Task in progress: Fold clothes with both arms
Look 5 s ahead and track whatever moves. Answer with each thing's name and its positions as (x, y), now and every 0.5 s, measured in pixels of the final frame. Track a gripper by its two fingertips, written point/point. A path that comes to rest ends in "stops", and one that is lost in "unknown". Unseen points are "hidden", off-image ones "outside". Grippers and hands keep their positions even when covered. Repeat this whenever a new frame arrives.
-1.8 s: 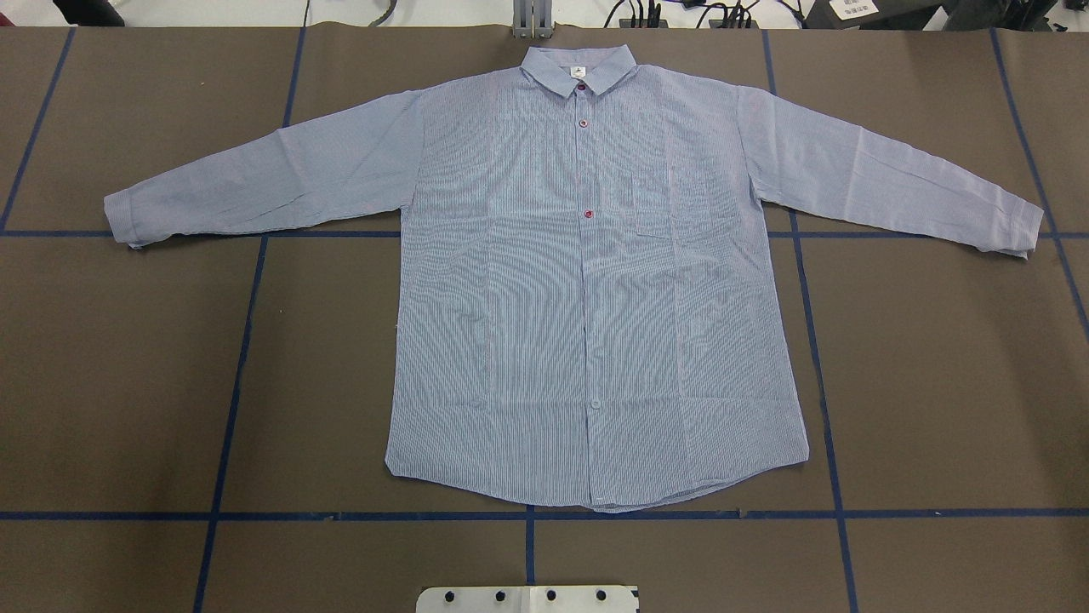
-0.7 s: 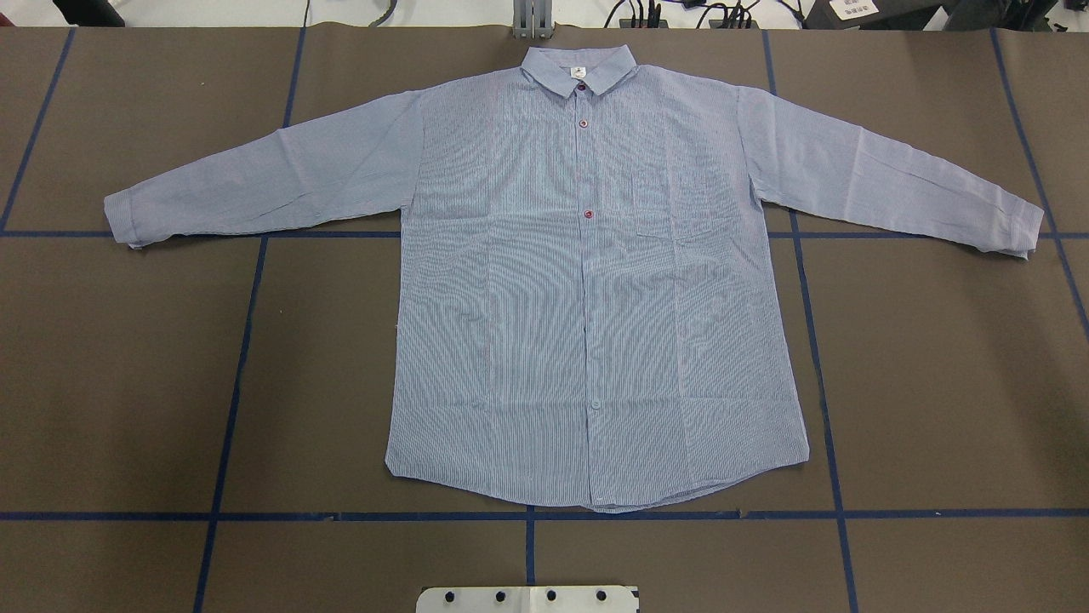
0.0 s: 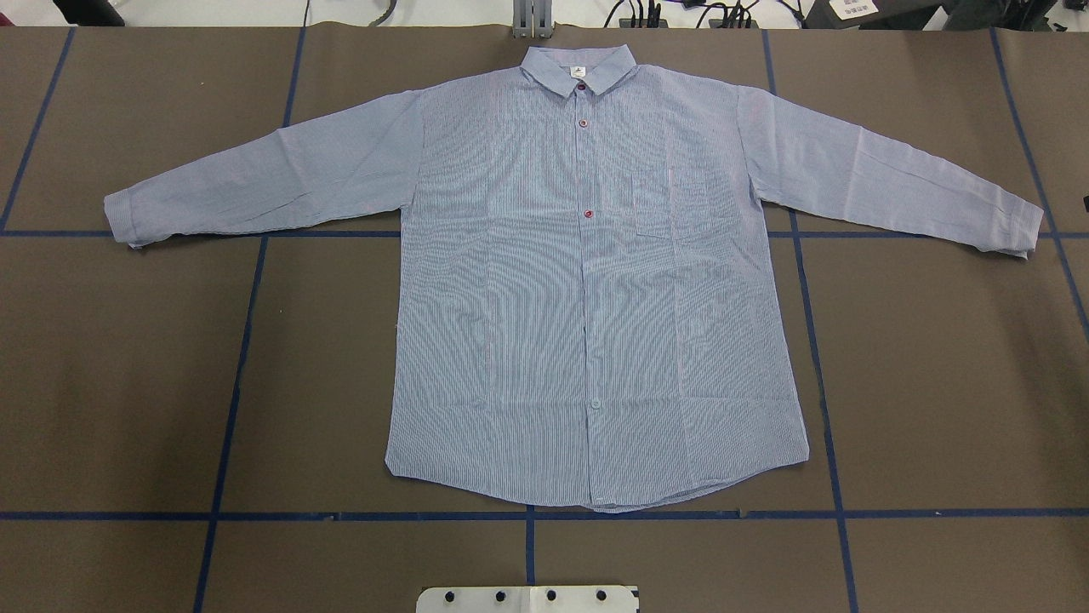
robot's right gripper: (1085, 207)/outside (1034, 220)/(1087, 220) (1020, 235)/(1070, 236) (1008, 250)/(1054, 251) (1001, 246)/(1043, 249) (999, 241)/(1041, 245) (1003, 238)/(1045, 242) (1008, 237)/(1044, 241) (1011, 241)/(1047, 245) stops

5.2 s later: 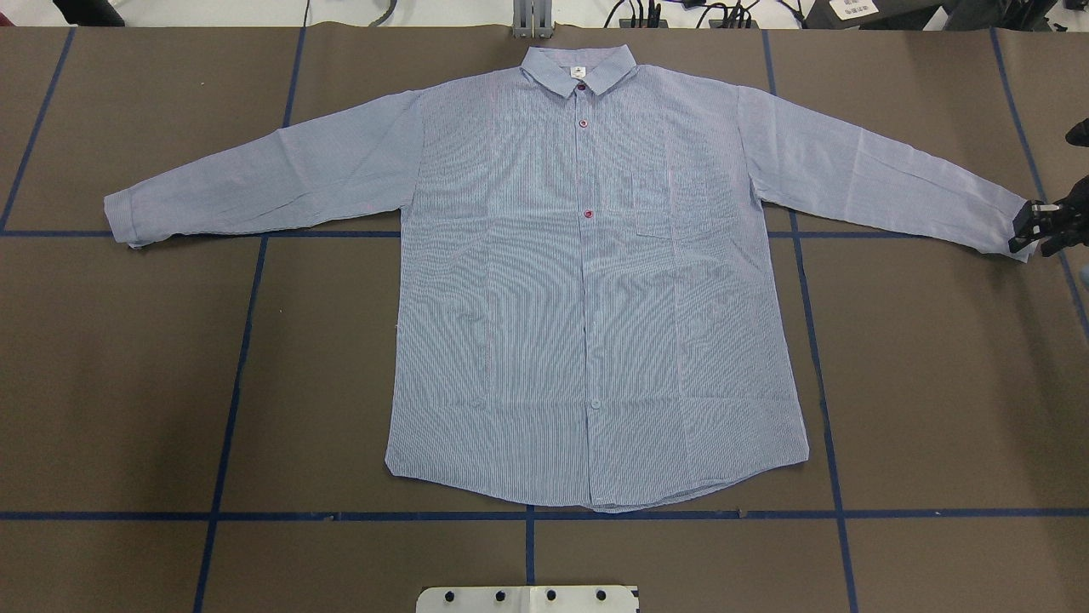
light blue striped shirt: (584, 269) (585, 269) (583, 268) (572, 269) (561, 272) (558, 274) (553, 276) stops
robot's right gripper: (1013, 248)/(1043, 252) (1018, 246)/(1020, 246) (1008, 185)/(1009, 185) (906, 147)/(907, 147) (773, 157)/(774, 157) (669, 141)/(670, 141) (581, 141)/(582, 140) (530, 146)/(531, 146) (504, 164)/(505, 163) (453, 175)/(475, 168) (431, 176)/(491, 160)

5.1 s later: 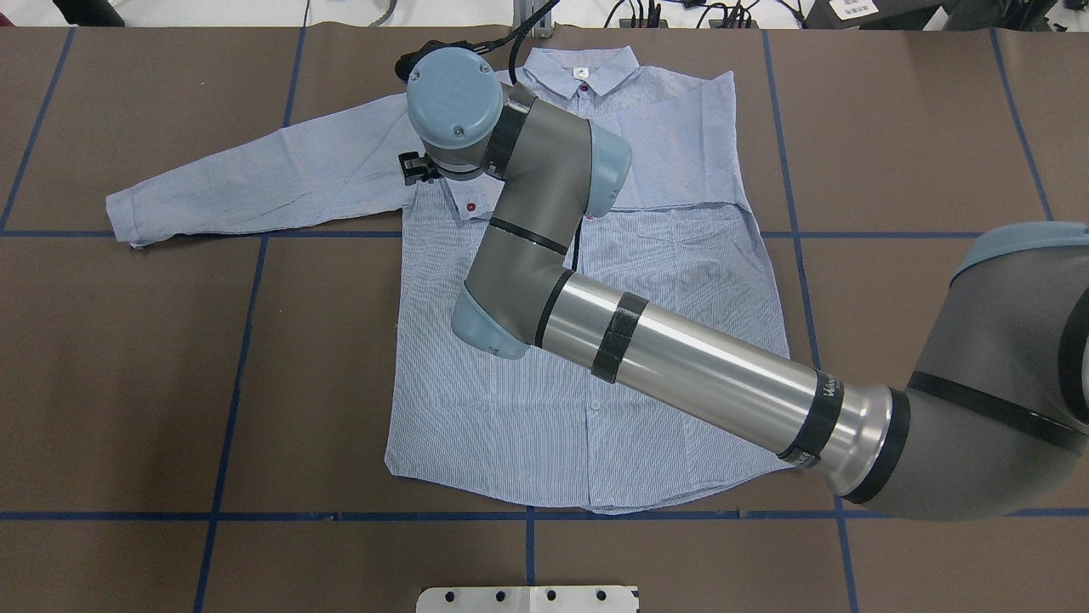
light blue striped shirt: (548, 279) (548, 279) (548, 279) (548, 279) (548, 279) (548, 279) (548, 279) (552, 279) (564, 282) (576, 287) (584, 290)
robot's left gripper: outside outside (42, 215)/(100, 197) (81, 219)/(128, 204) (97, 219)/(123, 211) (111, 215)/(115, 214) (123, 207)/(123, 207) (169, 144)/(169, 144) (316, 109)/(317, 109) (480, 101)/(481, 101) (565, 68)/(565, 68)
robot's right gripper: (436, 175)/(497, 159) (541, 162)/(607, 151) (690, 137)/(760, 124) (732, 131)/(803, 114) (732, 131)/(803, 114) (732, 131)/(803, 114) (736, 130)/(808, 113) (772, 148)/(844, 132) (827, 159)/(897, 138) (859, 153)/(928, 134) (870, 148)/(939, 131)

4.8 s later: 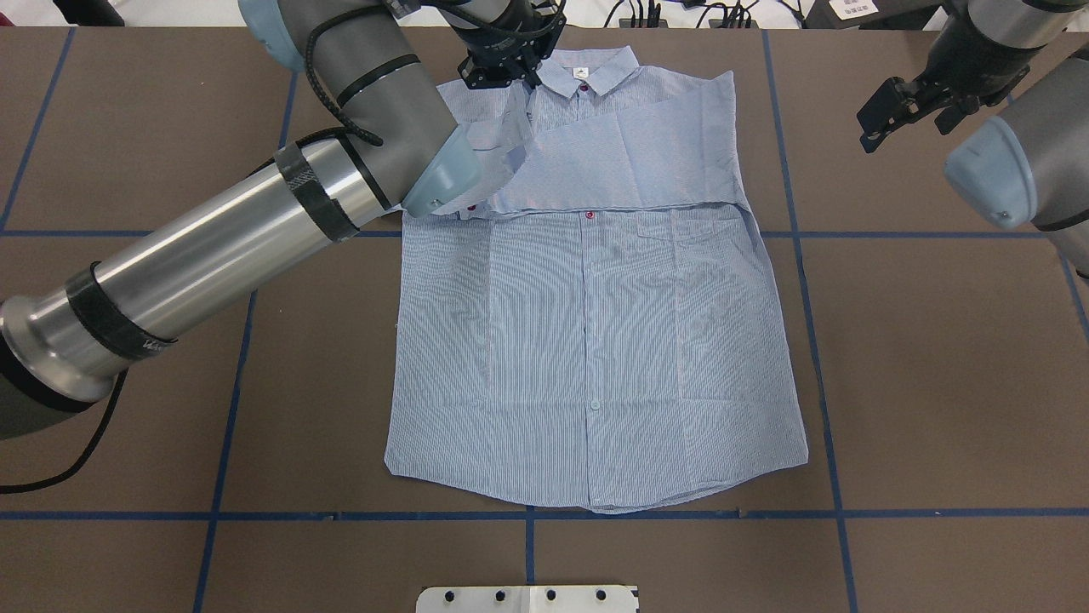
robot's left gripper: (533, 81)/(534, 81) (594, 80)/(595, 79) (614, 121)/(614, 121) (644, 201)/(645, 200) (696, 233)/(710, 224) (630, 242)/(685, 209) (498, 239)/(561, 207) (372, 248)/(443, 221) (347, 257)/(418, 232) stops
robot's right gripper: (867, 147)/(937, 130) (872, 148)/(942, 131) (874, 148)/(944, 132) (869, 151)/(938, 136) (857, 157)/(923, 145) (860, 165)/(927, 154) (829, 241)/(897, 238) (794, 345)/(859, 346) (757, 427)/(822, 434) (766, 451)/(833, 457) (773, 460)/(836, 466)

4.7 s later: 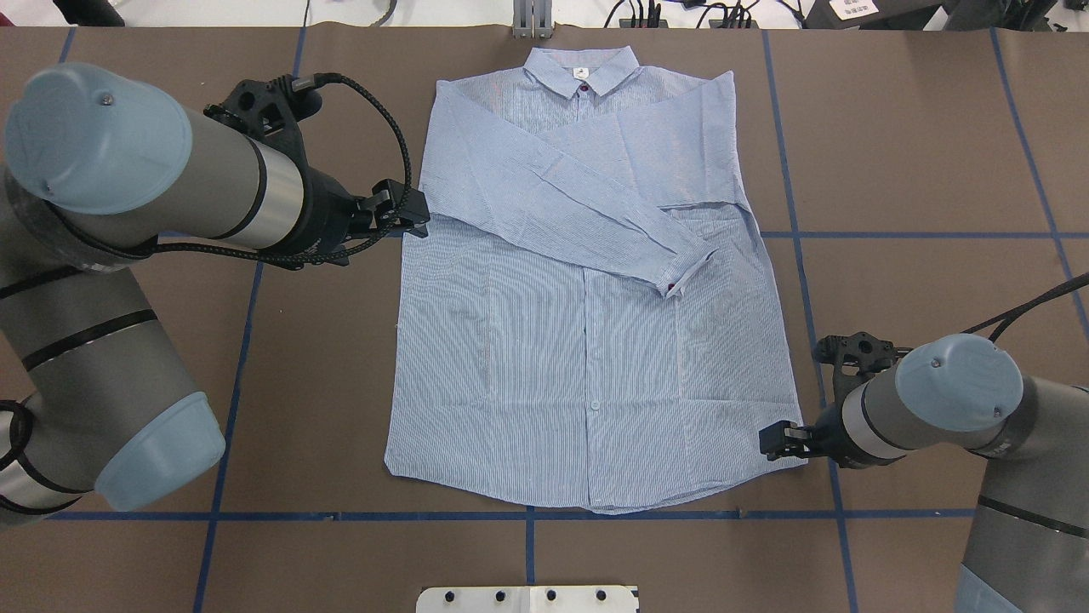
robot's left gripper: (349, 254)/(420, 229) (348, 251)/(420, 226) (342, 244)/(414, 217) (330, 234)/(404, 205) (320, 234)/(395, 205) (316, 240)/(390, 211) (315, 345)/(385, 315) (357, 437)/(416, 414) (365, 434)/(408, 418) (366, 435)/(406, 421) (374, 450)/(414, 436)
robot's right gripper: (770, 453)/(836, 460) (775, 462)/(835, 468) (783, 470)/(823, 474) (790, 470)/(819, 473) (804, 467)/(804, 467) (810, 438)/(810, 438) (800, 418)/(800, 418) (789, 409)/(789, 409) stops

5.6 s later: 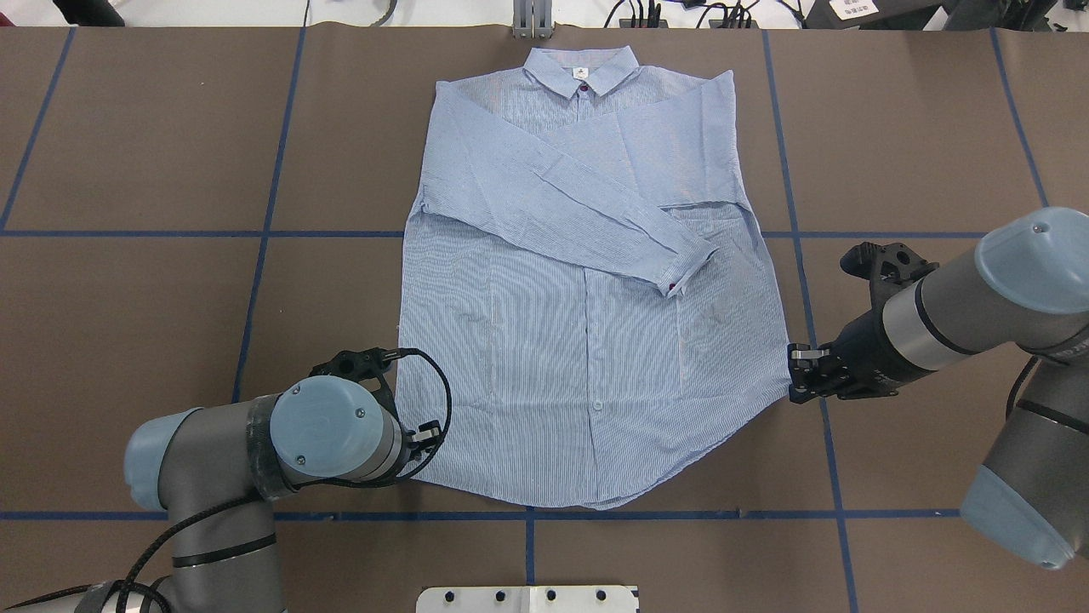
light blue striped shirt: (585, 288) (585, 286) (585, 286) (585, 286) (585, 286) (574, 300) (560, 344) (549, 407) (544, 401) (540, 358) (541, 324)
robot's left gripper: (380, 463)/(417, 451) (387, 462)/(411, 454) (391, 460)/(407, 455) (399, 456)/(399, 456) (391, 453)/(391, 452) (369, 469)/(370, 469) (347, 523)/(348, 522) outside (321, 577)/(322, 577) (315, 462)/(316, 462) (316, 384)/(316, 384)
robot's right gripper: (793, 395)/(793, 395) (797, 389)/(797, 389) (798, 388)/(798, 388) (799, 387)/(799, 387) (798, 387)/(798, 387) (798, 390)/(798, 390) (800, 445)/(800, 445) (828, 541)/(828, 541) (799, 493)/(799, 493) (758, 389)/(758, 389) (746, 301)/(746, 301)

